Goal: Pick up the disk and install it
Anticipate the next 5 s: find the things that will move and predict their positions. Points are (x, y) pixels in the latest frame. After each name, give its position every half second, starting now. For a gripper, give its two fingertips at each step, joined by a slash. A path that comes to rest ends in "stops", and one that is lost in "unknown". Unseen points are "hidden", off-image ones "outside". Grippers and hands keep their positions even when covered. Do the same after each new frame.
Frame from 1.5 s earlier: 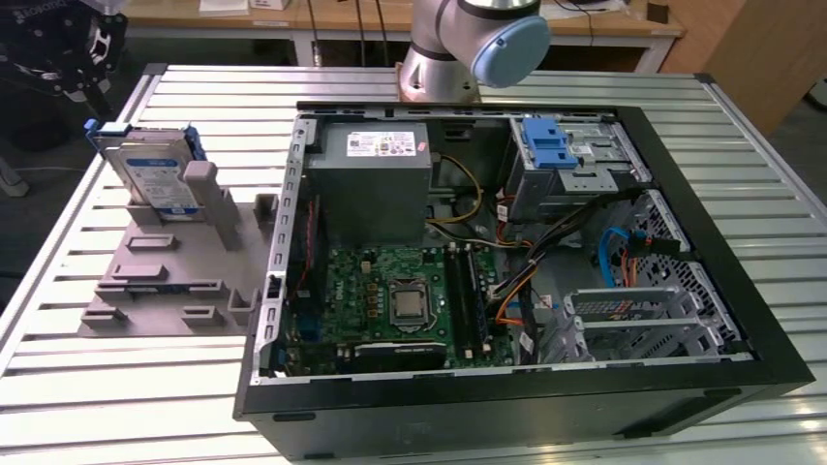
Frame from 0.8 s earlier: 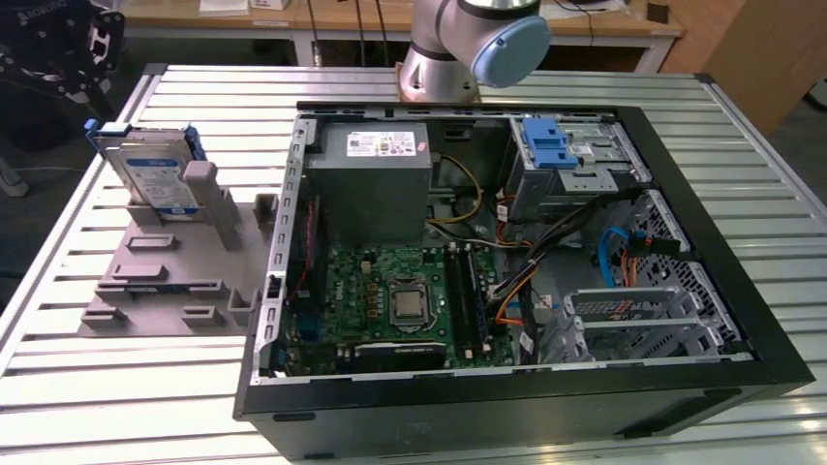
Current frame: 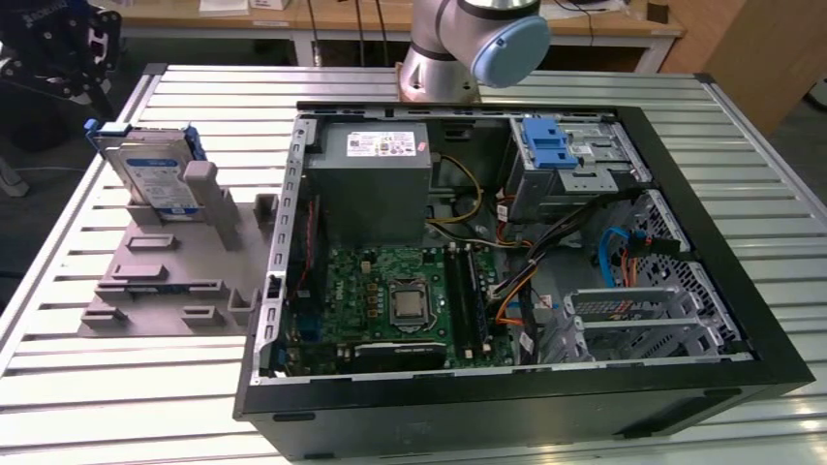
gripper: (105, 115)/(105, 116) (105, 116)/(105, 116) (105, 117)/(105, 117) (107, 116)/(103, 120) (113, 113)/(100, 128) (118, 110)/(98, 135) (119, 110)/(99, 139) (121, 114)/(101, 143) (123, 118)/(103, 147) (125, 121)/(106, 150) (127, 124)/(108, 153)

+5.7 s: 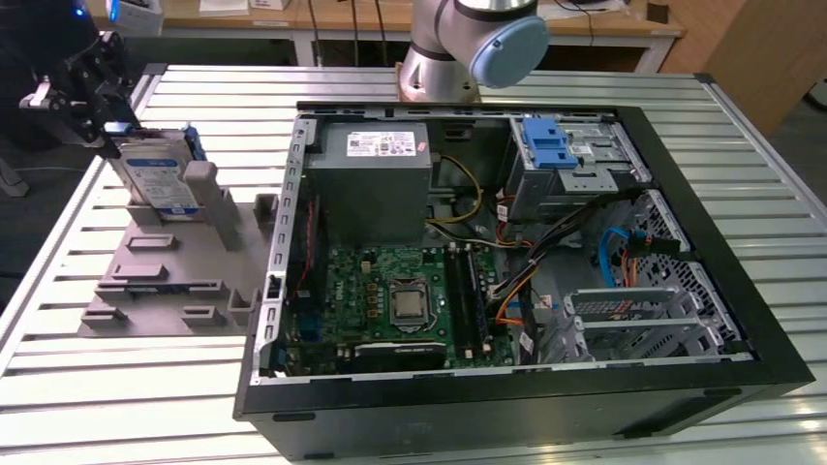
gripper: (130, 127)/(111, 156) (131, 131)/(114, 159) (133, 135)/(115, 163) (132, 141)/(119, 161) (132, 142)/(120, 163) (134, 141)/(119, 165) (134, 142)/(119, 165) stops

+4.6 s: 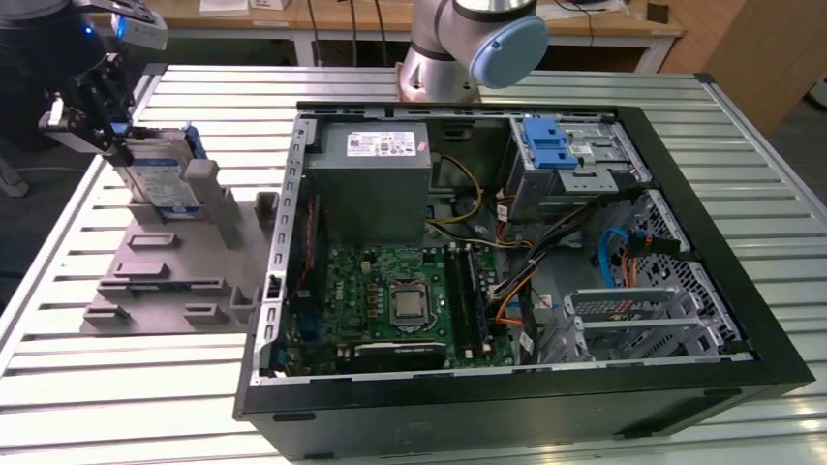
hard disk in blue caddy: (156, 171) (156, 171) (156, 171) (156, 170) (156, 169) (152, 164) (150, 160) (148, 156) (146, 152) (144, 148) (142, 144)
gripper: (131, 147)/(122, 163) (130, 148)/(122, 163) (130, 148)/(122, 163) (131, 145)/(121, 165) (130, 147)/(122, 162) (127, 142)/(119, 157) (124, 137)/(115, 152) (121, 133)/(113, 149) (119, 130)/(110, 145) (116, 124)/(107, 140) (113, 119)/(104, 135)

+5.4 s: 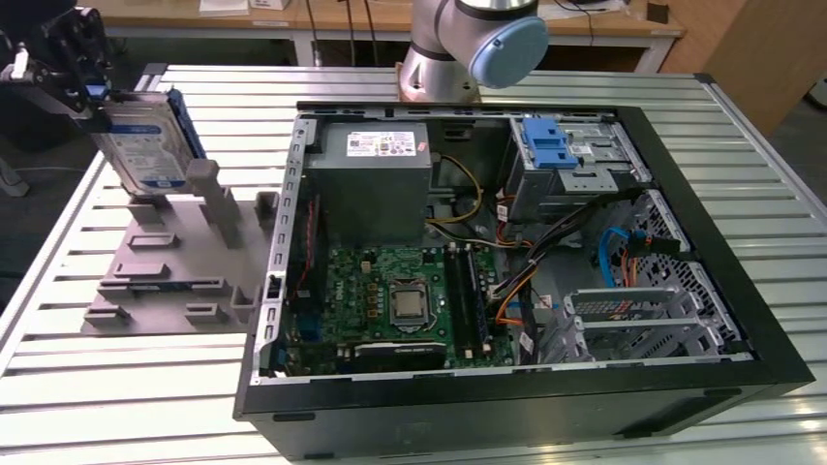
hard disk in blue caddy: (140, 141) (137, 136) (135, 131) (133, 127) (131, 122) (129, 116) (126, 110) (123, 103) (120, 96) (117, 89) (113, 83)
gripper: (110, 115)/(101, 131) (107, 110)/(97, 125) (104, 105)/(94, 121) (101, 100)/(91, 115) (97, 94)/(87, 109) (93, 87)/(82, 103) (89, 80)/(78, 95) (83, 71)/(72, 87) (79, 64)/(67, 79) (74, 55)/(61, 71) (69, 49)/(57, 64)

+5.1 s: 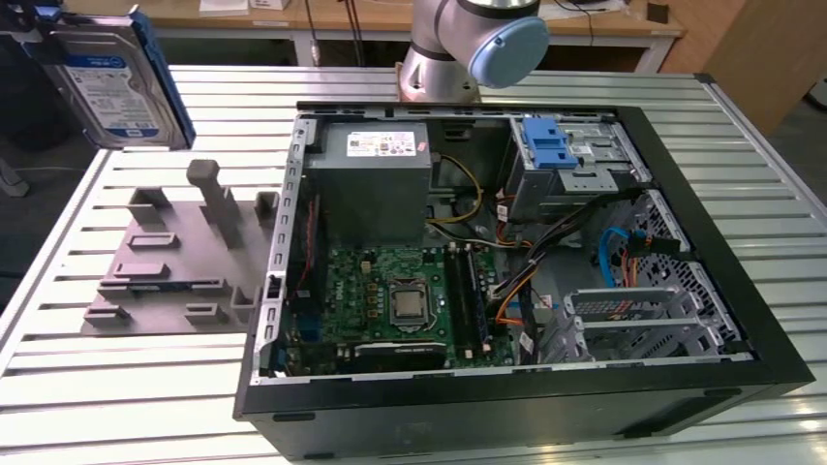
hard disk in blue caddy: (112, 81) (109, 76) (106, 71) (103, 66) (100, 60) (97, 54) (94, 48) (91, 42) (91, 38) (94, 35) (98, 32)
gripper: (68, 48)/(56, 63) (66, 42)/(53, 58) (63, 38)/(50, 53) (59, 31)/(45, 46) (54, 23)/(40, 38) (49, 16)/(35, 31) (46, 9)/(31, 24) (41, 1)/(26, 16) outside/(21, 7) outside/(18, 1) outside/(26, 1)

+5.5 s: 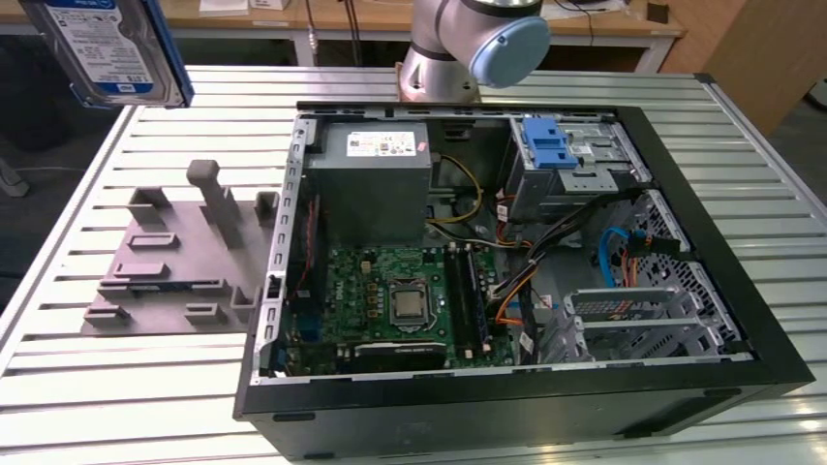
hard disk in blue caddy: (102, 30) (111, 30) (119, 31) (127, 31) (136, 31) (144, 32) (152, 34) (160, 37) (163, 41) (167, 45) (171, 49)
gripper: outside/(35, 0) outside/(46, 1) outside/(56, 1) outside/(65, 2) outside/(74, 2) outside/(82, 3) outside/(90, 4) outside/(98, 7) outside/(102, 11) outside/(104, 15) (120, 2)/(108, 18)

